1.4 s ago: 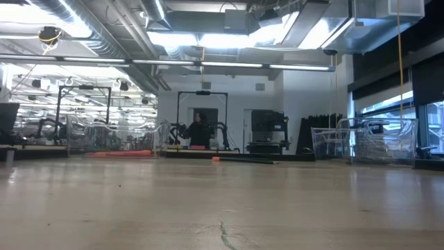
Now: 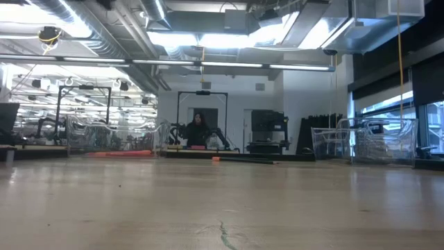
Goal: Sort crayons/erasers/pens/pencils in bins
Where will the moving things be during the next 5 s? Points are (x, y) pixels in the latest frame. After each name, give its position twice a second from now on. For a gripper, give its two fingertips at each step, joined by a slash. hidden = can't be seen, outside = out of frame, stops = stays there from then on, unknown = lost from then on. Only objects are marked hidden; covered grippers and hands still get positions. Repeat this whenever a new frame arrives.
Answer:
robot's left gripper: (110, 7)/outside outside outside outside outside outside outside outside outside outside (157, 34)/(157, 33)

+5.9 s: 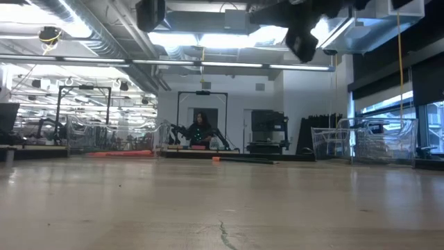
dark pen: hidden (211, 1) (211, 3) (214, 7) (214, 7) (214, 7) (214, 8) (214, 9) (231, 10) (254, 11) hidden
robot's left gripper: outside outside outside outside outside outside outside outside (214, 7)/outside outside outside
robot's right gripper: outside/(251, 18) (225, 3)/(224, 27) (221, 1)/(220, 23) outside/(219, 17) outside/(200, 10) outside/(199, 15) outside/(199, 10) (199, 1)/(199, 9) (201, 2)/(201, 10) outside/(249, 3) outside/(378, 7)

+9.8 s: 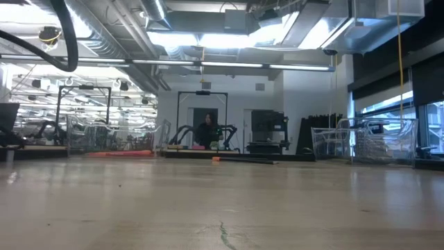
red crayon: hidden hidden hidden (158, 51) (254, 12) hidden hidden hidden hidden hidden hidden
robot's left gripper: outside outside outside (57, 81)/(57, 80) (252, 9)/(252, 9) outside outside outside outside outside outside

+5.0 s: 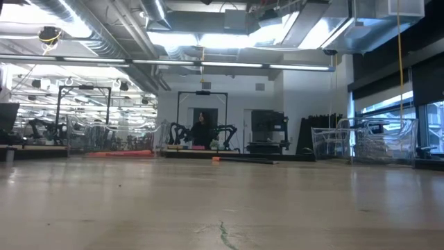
red crayon: hidden hidden hidden (288, 184) (289, 184) (288, 184) (290, 184) (294, 184) (296, 185) (278, 181) (282, 106)
robot's left gripper: outside outside outside (233, 30)/(236, 16) (245, 157)/(247, 159) (256, 160)/(260, 163) (273, 183)/(279, 186) (273, 193)/(276, 196) (272, 197)/(272, 198) (266, 178)/(266, 178) (270, 104)/(270, 104)

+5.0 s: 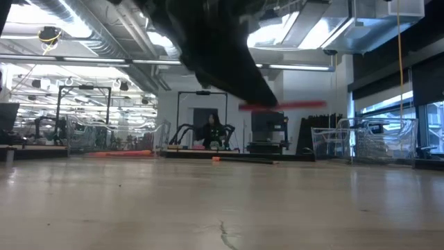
red crayon: (282, 106) (280, 62) (281, 62) (281, 64) (282, 65) (292, 65) (305, 65) hidden hidden hidden hidden
robot's left gripper: (270, 104)/(270, 104) (269, 60)/(269, 60) (270, 60)/(270, 60) (270, 61)/(270, 61) (270, 63)/(270, 63) (269, 66)/(272, 63) (266, 59)/(270, 50) (251, 5)/outside outside outside (243, 34)/(247, 24)
robot's right gripper: outside (369, 9)/(358, 21) (315, 48)/(302, 58) (301, 75)/(293, 79) (298, 77)/(297, 78) (298, 77)/(296, 78) (337, 65)/(335, 67) outside outside outside outside

